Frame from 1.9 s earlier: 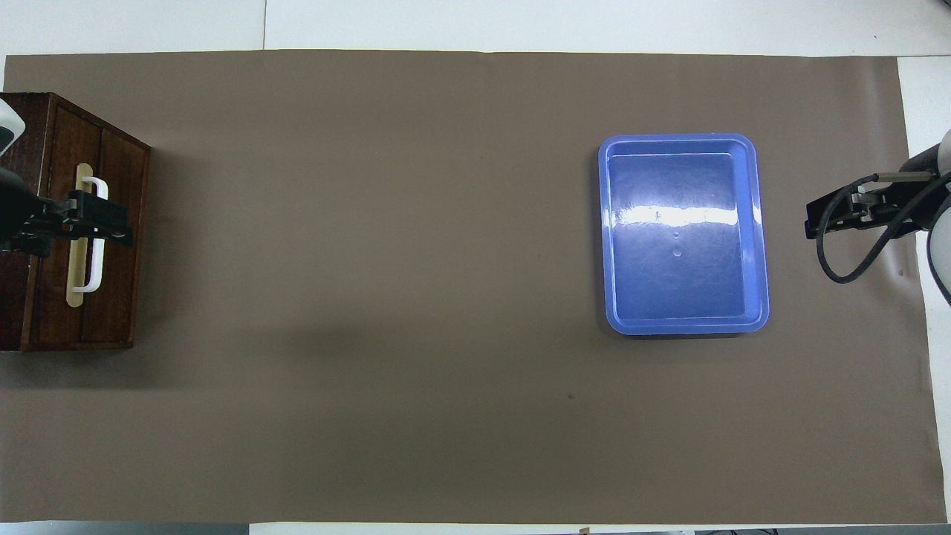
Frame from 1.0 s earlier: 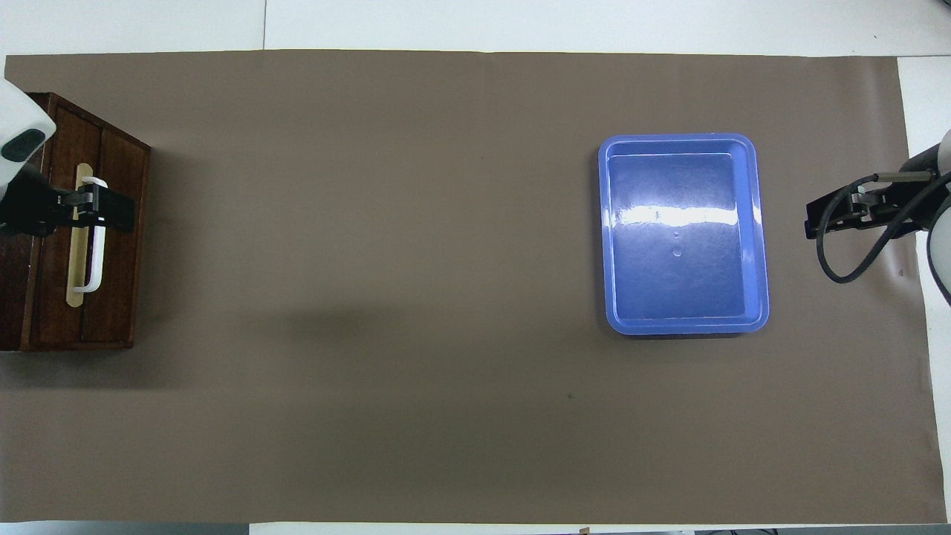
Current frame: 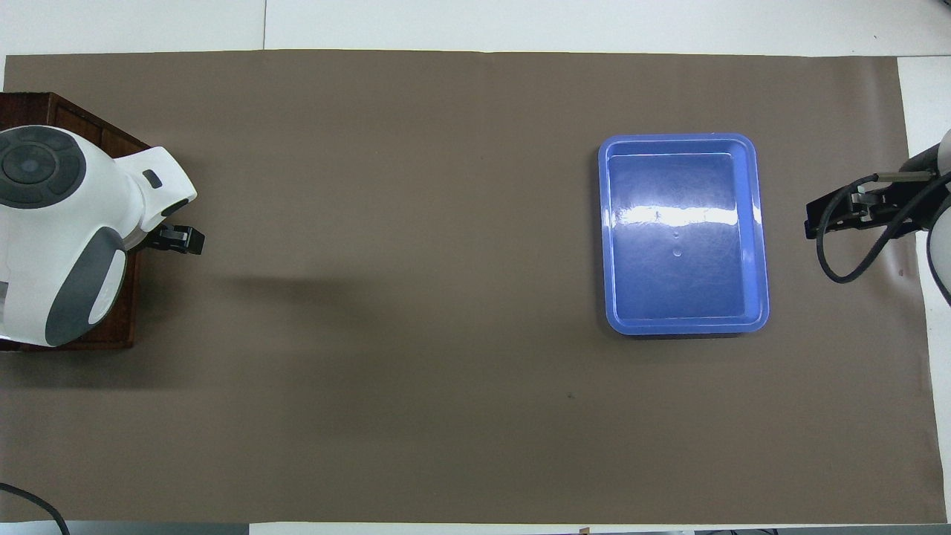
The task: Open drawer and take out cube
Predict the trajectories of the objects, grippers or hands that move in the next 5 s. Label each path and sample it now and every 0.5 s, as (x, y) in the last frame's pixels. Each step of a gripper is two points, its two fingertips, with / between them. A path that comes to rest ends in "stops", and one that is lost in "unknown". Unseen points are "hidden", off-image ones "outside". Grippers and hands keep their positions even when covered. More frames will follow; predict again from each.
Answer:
wooden drawer with white handle: (33, 229) (33, 229) (33, 229) (34, 229) (65, 229) (95, 229) (111, 229) (118, 229) stops
robot's left gripper: (182, 243)/(112, 231) (159, 231)/(89, 221) (158, 234)/(91, 224) (166, 233)/(100, 223) (203, 227)/(139, 220) (246, 225)/(184, 223) (262, 226)/(200, 225) (269, 227)/(208, 226) (254, 213)/(188, 216) (199, 192)/(126, 212) (91, 174)/(46, 234)
robot's right gripper: (891, 229)/(812, 229) (891, 229)/(812, 229) (891, 229)/(812, 229) (891, 229)/(812, 229) (891, 229)/(812, 229) (891, 229)/(812, 229) (891, 229)/(812, 229) (893, 229)/(814, 229) (909, 207)/(832, 188) (804, 197)/(762, 140) (668, 196)/(653, 132)

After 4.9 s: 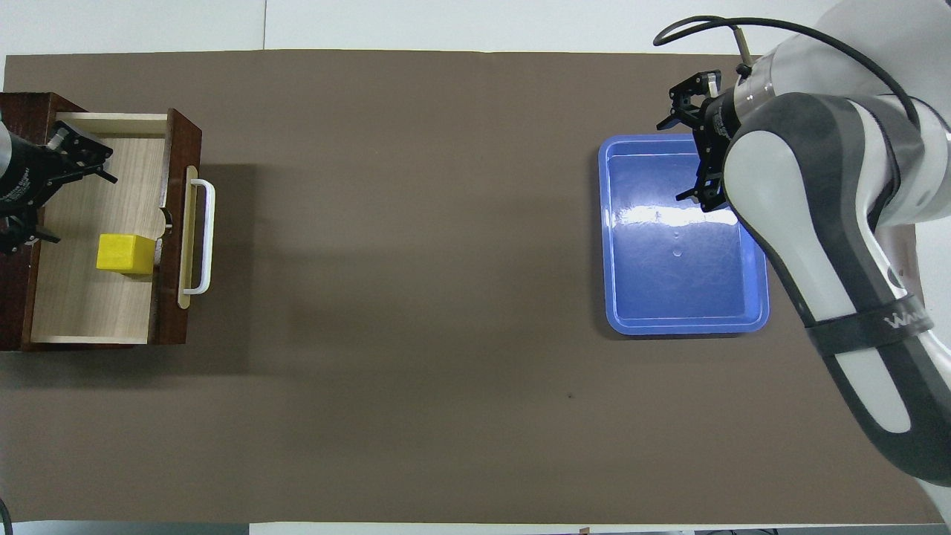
yellow cube: (126, 254) (126, 254) (126, 254) (126, 254) (126, 254) (123, 249) (103, 227) (191, 211) (323, 233) (371, 223) (383, 220)
robot's left gripper: (105, 176)/(52, 232) (71, 181)/(62, 247) (84, 211)/(87, 273) (97, 213)/(102, 274) (105, 218)/(110, 278) (113, 230)/(115, 265) (84, 208)/(86, 246) (154, 188)/(163, 228) (311, 216)/(319, 254) (354, 208)/(367, 243) (368, 209)/(380, 244)
robot's right gripper: (681, 193)/(663, 128) (624, 195)/(615, 131) (608, 199)/(590, 139) (599, 203)/(576, 144) (580, 223)/(551, 167) (556, 216)/(534, 155) (503, 214)/(495, 151) (470, 214)/(471, 152) (455, 225)/(454, 164) (441, 230)/(441, 168) (428, 239)/(422, 176)

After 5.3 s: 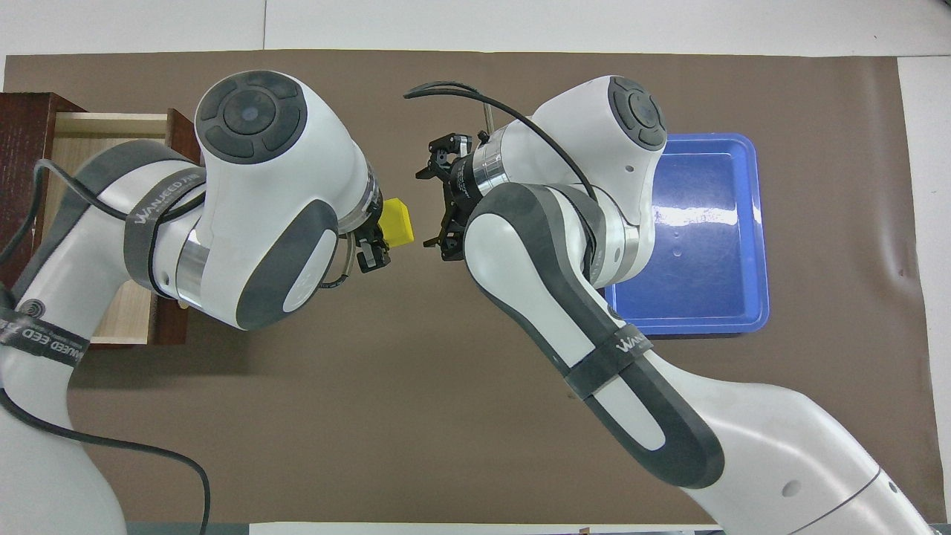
wooden drawer with white handle: (119, 229) (119, 229) (119, 229) (119, 229) (119, 229) (119, 229) (119, 229) (119, 229) (116, 229) (91, 229) (56, 229)
yellow cube: (389, 223) (389, 223) (390, 223) (391, 224) (395, 224) (398, 223) (405, 217) (461, 194) (616, 168) (658, 191) (654, 195)
robot's left gripper: (368, 208)/(379, 243) (368, 208)/(379, 243) (368, 207)/(380, 243) (368, 209)/(380, 244) (369, 210)/(381, 245) (374, 210)/(385, 246) (356, 193)/(375, 253) (275, 186)/(286, 245) (203, 190)/(207, 248) (154, 190)/(156, 249) (88, 196)/(91, 254)
robot's right gripper: (429, 240)/(422, 177) (430, 254)/(418, 192) (424, 254)/(409, 191) (413, 255)/(399, 193) (405, 261)/(391, 201) (403, 243)/(396, 206) (410, 238)/(403, 201) (462, 207)/(456, 170) (631, 182)/(624, 148) (662, 213)/(659, 181) (655, 209)/(655, 179)

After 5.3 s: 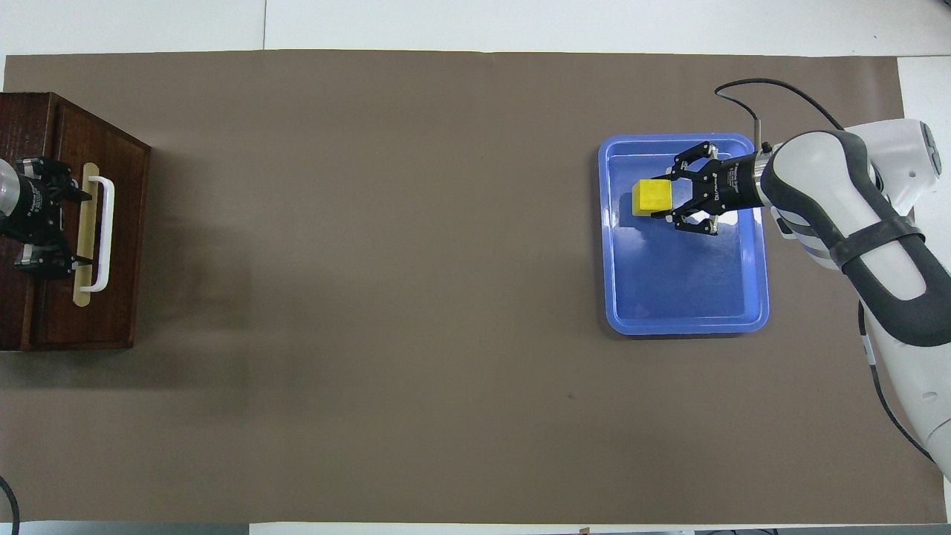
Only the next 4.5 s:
robot's left gripper: (80, 198)/(82, 257) (75, 200)/(73, 260) (112, 200)/(104, 260) (106, 201)/(75, 264) (113, 216)/(48, 259) (152, 246)/(72, 265) (146, 245)/(63, 260) (139, 247)/(55, 261) stops
robot's right gripper: (653, 212)/(653, 182) (643, 218)/(642, 188) (640, 217)/(640, 187) (646, 224)/(644, 180) (681, 211)/(674, 157) (737, 229)/(710, 162) (824, 250)/(759, 202) (851, 233)/(772, 230) (866, 245)/(786, 253) (870, 245)/(790, 253)

